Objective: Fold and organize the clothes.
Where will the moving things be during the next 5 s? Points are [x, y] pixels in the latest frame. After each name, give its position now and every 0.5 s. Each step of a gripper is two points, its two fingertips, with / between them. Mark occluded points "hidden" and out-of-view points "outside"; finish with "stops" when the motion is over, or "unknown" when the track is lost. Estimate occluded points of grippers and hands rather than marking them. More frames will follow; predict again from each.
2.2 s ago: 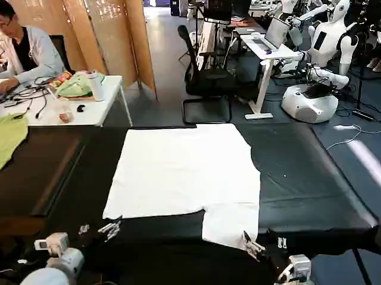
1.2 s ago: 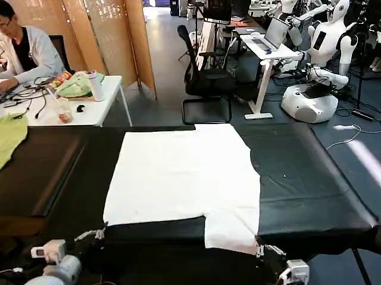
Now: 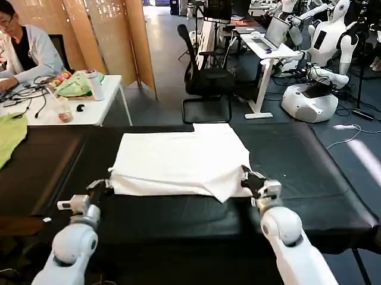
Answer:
white T-shirt: [184, 162] [184, 160] [184, 160] [183, 160] [181, 166] [181, 184] [181, 186] stops
robot's left gripper: [114, 172]/[114, 172] [103, 166]/[123, 166] [106, 178]/[125, 178] [115, 186]/[115, 186] [113, 193]/[113, 193] [94, 215]/[117, 217] [86, 230]/[111, 232] [95, 176]/[117, 175] [111, 150]/[128, 149] [121, 153]/[124, 153] [121, 155]/[121, 155]
robot's right gripper: [242, 157]/[242, 157] [230, 160]/[248, 159] [238, 179]/[255, 176] [242, 187]/[248, 186] [256, 196]/[256, 196] [248, 222]/[270, 218] [251, 208]/[273, 203] [246, 152]/[265, 149] [231, 136]/[247, 135] [223, 142]/[236, 141] [228, 139]/[228, 139]

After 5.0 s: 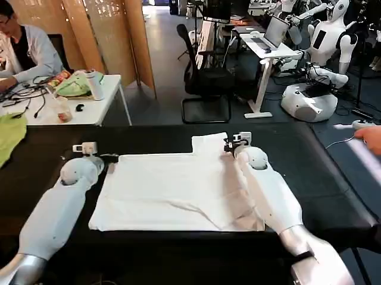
white T-shirt: [180, 189] [180, 186] [178, 189] [178, 194] [179, 199] [179, 202] [179, 202] [177, 201] [174, 199] stops
robot's left gripper: [121, 155]/[121, 155] [119, 148]/[119, 148] [109, 153]/[109, 153] [108, 180]/[108, 180] [93, 195]/[114, 202] [93, 188]/[114, 193] [99, 185]/[115, 184] [107, 187]/[107, 187] [97, 175]/[116, 176] [91, 177]/[111, 177] [96, 197]/[111, 196]
robot's right gripper: [228, 139]/[228, 139] [233, 130]/[233, 130] [243, 149]/[243, 149] [251, 176]/[251, 176] [237, 196]/[256, 190] [245, 175]/[264, 171] [240, 167]/[256, 166] [241, 168]/[241, 168] [232, 169]/[249, 168] [240, 169]/[258, 168] [240, 170]/[259, 169]

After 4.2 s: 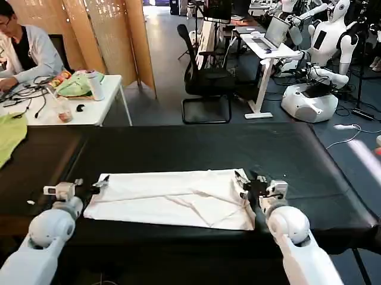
white T-shirt: [173, 198] [173, 198] [173, 198] [157, 198] [150, 198] [164, 198] [170, 198] stops
robot's left gripper: [95, 174]/[114, 175] [91, 186]/[111, 186] [103, 197]/[106, 197] [101, 196]/[101, 196] [78, 191]/[78, 191] [169, 188]/[169, 188] [195, 190]/[195, 190] [194, 188]/[213, 192] [158, 175]/[178, 179] [136, 185]/[154, 185] [135, 190]/[135, 190]
robot's right gripper: [236, 168]/[254, 168] [240, 170]/[259, 168] [240, 170]/[259, 169] [239, 169]/[258, 168] [242, 170]/[261, 170] [253, 179]/[273, 179] [253, 182]/[274, 182] [243, 183]/[264, 181] [213, 191]/[231, 184] [212, 181]/[231, 177] [220, 173]/[240, 171]

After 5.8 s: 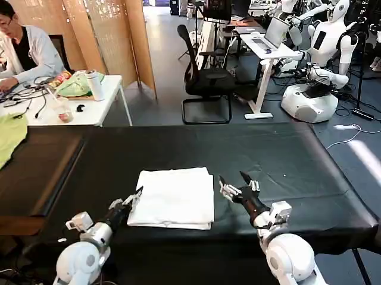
white T-shirt: [173, 198] [171, 198] [133, 192] [115, 190] [125, 193] [131, 195] [132, 196] [150, 193] [163, 192] stops
robot's left gripper: [130, 191]/[145, 186] [142, 190]/[142, 190] [120, 183]/[120, 183] [70, 153]/[70, 153] [137, 186]/[137, 186] [152, 173]/[173, 182] [138, 170]/[160, 179] [124, 172]/[147, 179] [120, 178]/[143, 183] [114, 194]/[138, 196] [112, 220]/[137, 222]
robot's right gripper: [221, 171]/[240, 168] [221, 171]/[240, 168] [224, 171]/[244, 169] [219, 175]/[239, 173] [217, 180]/[236, 178] [193, 199]/[210, 197] [166, 204]/[177, 202] [179, 190]/[183, 189] [205, 187]/[223, 183] [232, 190]/[254, 185] [243, 224]/[269, 220]

